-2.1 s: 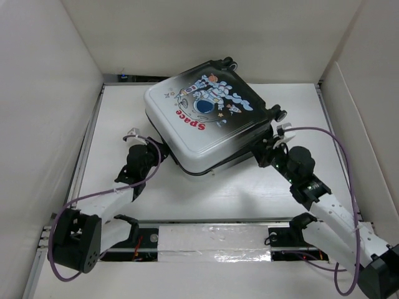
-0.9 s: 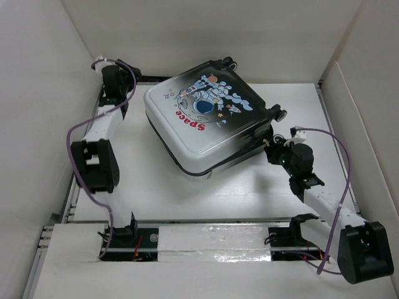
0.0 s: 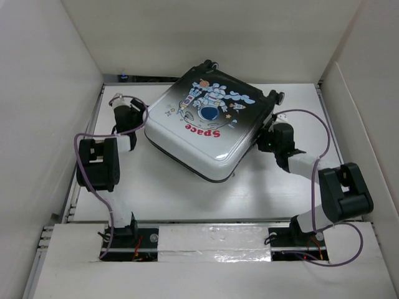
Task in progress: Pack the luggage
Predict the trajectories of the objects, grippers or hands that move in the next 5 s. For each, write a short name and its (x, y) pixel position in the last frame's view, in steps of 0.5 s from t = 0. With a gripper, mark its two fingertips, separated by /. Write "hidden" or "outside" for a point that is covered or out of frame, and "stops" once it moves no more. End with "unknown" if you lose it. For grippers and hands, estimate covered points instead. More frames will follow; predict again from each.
black and white space-print suitcase: (210, 121) (203, 121) (202, 121) (200, 121) (198, 121) (198, 121) (199, 120) (199, 119) (201, 116) stops
robot's left gripper: (147, 115)/(154, 108) (131, 128)/(138, 119) (145, 108)/(146, 107) (157, 154)/(158, 154) (166, 173)/(174, 169) (175, 170)/(182, 167) (183, 170)/(190, 167) (186, 170)/(193, 168) (199, 171)/(206, 170) (205, 168)/(213, 167) (187, 164)/(199, 161)
robot's right gripper: (256, 140)/(256, 140) (250, 128)/(254, 128) (258, 147)/(258, 147) (242, 165)/(242, 165) (237, 166)/(237, 166) (238, 164)/(241, 162) (233, 164)/(237, 161) (231, 162)/(231, 162) (231, 173)/(231, 173) (219, 180)/(219, 180) (207, 178)/(207, 178)

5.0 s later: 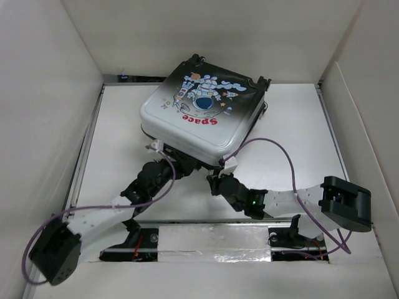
robot's left gripper: (184, 162)/(196, 159) (149, 115)/(161, 106) (132, 74)/(142, 63) (142, 102)/(152, 94) (139, 119)/(148, 109) (147, 144)/(158, 135) (143, 138)/(154, 131) (151, 156)/(152, 155) (160, 164)/(166, 161) (158, 166)/(165, 162) (163, 164)/(168, 161)
robot's right gripper: (207, 178)/(207, 178) (199, 187)/(206, 183) (221, 165)/(221, 165) (256, 132)/(256, 132) (251, 119)/(251, 119) (251, 102)/(251, 102) (254, 92)/(264, 92) (271, 146)/(271, 146) (258, 158)/(260, 158) (253, 154)/(257, 153) (251, 154)/(251, 154)

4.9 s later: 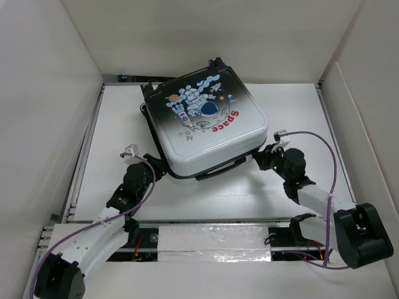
black and white space-print suitcase: (204, 121) (211, 121) (219, 120) (221, 121) (225, 126) (228, 129) (229, 130) (215, 119) (203, 121) (200, 121) (199, 120)
robot's left gripper: (161, 165)/(167, 162) (167, 161)/(172, 158) (172, 156)/(177, 153) (160, 158)/(175, 150) (150, 108)/(162, 95) (156, 103)/(165, 89) (165, 100)/(168, 90) (149, 111)/(151, 102) (132, 130)/(135, 121) (129, 140)/(137, 132) (151, 142)/(152, 142)
robot's right gripper: (252, 153)/(252, 153) (235, 169)/(235, 169) (188, 180)/(188, 180) (193, 183)/(193, 183) (207, 192)/(207, 192) (218, 197)/(218, 197) (220, 195)/(220, 195) (238, 176)/(238, 176) (241, 170)/(241, 170) (240, 169)/(240, 169) (246, 161)/(246, 161)

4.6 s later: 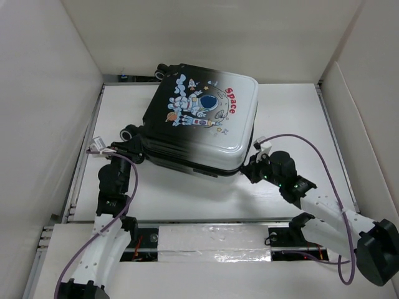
black and white space-print suitcase: (199, 121) (199, 120) (199, 119) (202, 117) (205, 114) (206, 113) (206, 113) (207, 113) (208, 113) (217, 114) (232, 115)
robot's left gripper: (137, 136)/(139, 134) (155, 145)/(156, 145) (198, 173)/(201, 174) (210, 170)/(217, 172) (215, 166)/(222, 168) (177, 145)/(192, 143) (129, 135)/(138, 119) (137, 124)/(142, 112) (141, 118)/(144, 109) (165, 130)/(171, 123) (192, 142)/(202, 139)
robot's right gripper: (241, 168)/(241, 168) (246, 161)/(246, 161) (247, 159)/(247, 159) (242, 170)/(242, 170) (225, 173)/(225, 173) (216, 168)/(216, 168) (217, 169)/(217, 169) (217, 169)/(217, 169) (218, 169)/(218, 169) (234, 163)/(234, 163) (208, 174)/(208, 174)

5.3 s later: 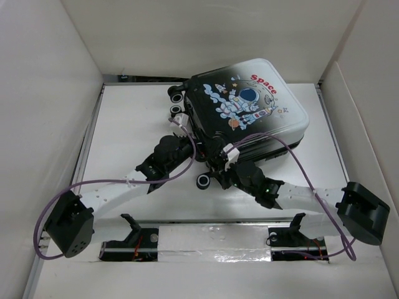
black and white space-print suitcase: (242, 116) (242, 116) (242, 116) (242, 116) (242, 116) (233, 114) (220, 109) (232, 109) (244, 111) (241, 113) (240, 115)
robot's left gripper: (204, 141)/(221, 141) (152, 114)/(165, 102) (164, 99)/(174, 88) (170, 94)/(176, 82) (174, 86)/(175, 79) (168, 94)/(169, 87) (153, 123)/(153, 116) (166, 128)/(168, 122) (199, 136)/(202, 133) (195, 136)/(199, 134) (187, 147)/(200, 145)
robot's right gripper: (211, 174)/(211, 174) (215, 176)/(215, 176) (215, 176)/(215, 176) (214, 177)/(214, 177) (214, 177)/(214, 177) (223, 175)/(223, 175) (233, 160)/(233, 160) (235, 156)/(235, 156) (204, 156)/(204, 156) (194, 158)/(194, 158) (193, 176)/(205, 166)

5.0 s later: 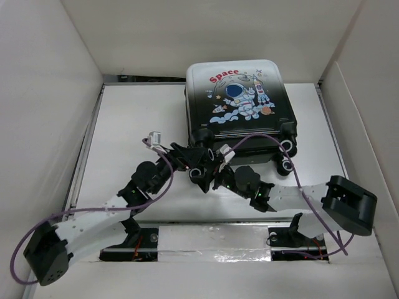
robot's left gripper: (191, 148)/(204, 146) (183, 174)/(186, 173) (197, 169)/(204, 169) (196, 160)/(204, 159) (198, 159)/(204, 158) (203, 158)/(206, 158) (205, 158)/(207, 158) (203, 160)/(204, 160) (201, 161)/(203, 161) (196, 159)/(198, 159) (198, 164)/(208, 166)
robot's right gripper: (192, 176)/(204, 165) (203, 173)/(219, 161) (195, 159)/(213, 150) (195, 158)/(211, 150) (195, 159)/(209, 152) (197, 161)/(210, 155) (203, 159)/(207, 158) (197, 155)/(216, 147) (189, 150)/(205, 145) (197, 147)/(209, 145) (199, 148)/(211, 145)

